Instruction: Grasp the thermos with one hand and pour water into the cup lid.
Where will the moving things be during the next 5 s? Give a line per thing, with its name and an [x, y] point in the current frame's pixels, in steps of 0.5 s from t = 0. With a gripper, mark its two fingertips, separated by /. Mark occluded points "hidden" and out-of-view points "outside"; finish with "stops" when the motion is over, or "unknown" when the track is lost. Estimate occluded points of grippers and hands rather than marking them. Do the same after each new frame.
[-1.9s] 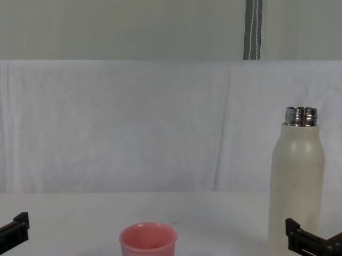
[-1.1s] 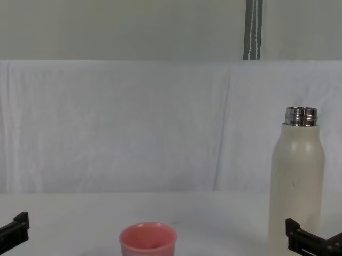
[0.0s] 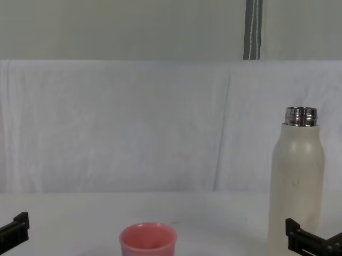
robot's right gripper: [287, 219]/outside [287, 219]/outside [287, 219]/outside [287, 219]/outside [287, 219]/outside [287, 219]/[341, 211] [286, 213]/[338, 210] [280, 202]/[330, 199] [278, 204]/[325, 201] [276, 205]/[322, 203] [274, 207]/[319, 205]

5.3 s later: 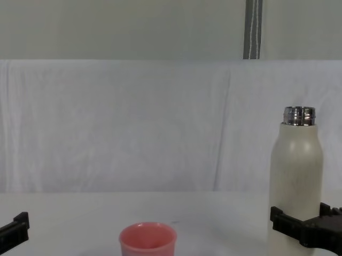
cream thermos bottle: [296, 190] [296, 190] [297, 190] [297, 190] [298, 190] [296, 189] [293, 182] [288, 175] [287, 175] [284, 185] [276, 195]
robot's right gripper: [271, 207]/[314, 205] [266, 212]/[309, 210] [265, 211]/[307, 209] [267, 211]/[307, 209] [267, 211]/[307, 209] [267, 211]/[307, 207] [269, 209]/[309, 195] [271, 204]/[308, 178] [280, 202]/[315, 168] [284, 214]/[313, 173] [279, 223]/[303, 178]

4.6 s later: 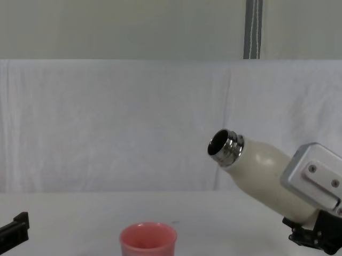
cream thermos bottle: [283, 189] [273, 197] [269, 199] [265, 201] [260, 196] [254, 194] [249, 193] [244, 192] [241, 194] stops
robot's right gripper: [284, 216]/[312, 174] [277, 226]/[300, 180] [279, 232]/[294, 182] [280, 226]/[291, 176] [275, 220]/[285, 170] [272, 217]/[282, 167] [265, 213]/[274, 164] [258, 213]/[266, 164] [257, 216]/[264, 166] [258, 214]/[264, 165] [258, 210]/[263, 161]

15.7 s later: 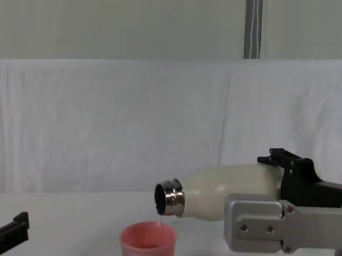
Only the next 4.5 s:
cream thermos bottle: [237, 193] [236, 193] [237, 194] [237, 195] [237, 196] [237, 196] [237, 190] [237, 184] [237, 178] [244, 161]
robot's right gripper: [256, 209]/[259, 160] [256, 210]/[259, 160] [255, 210]/[258, 161] [256, 211]/[259, 162] [256, 212]/[259, 163] [256, 212]/[259, 162] [256, 211]/[258, 161] [254, 210]/[258, 160] [250, 202]/[261, 152] [247, 193]/[267, 147]

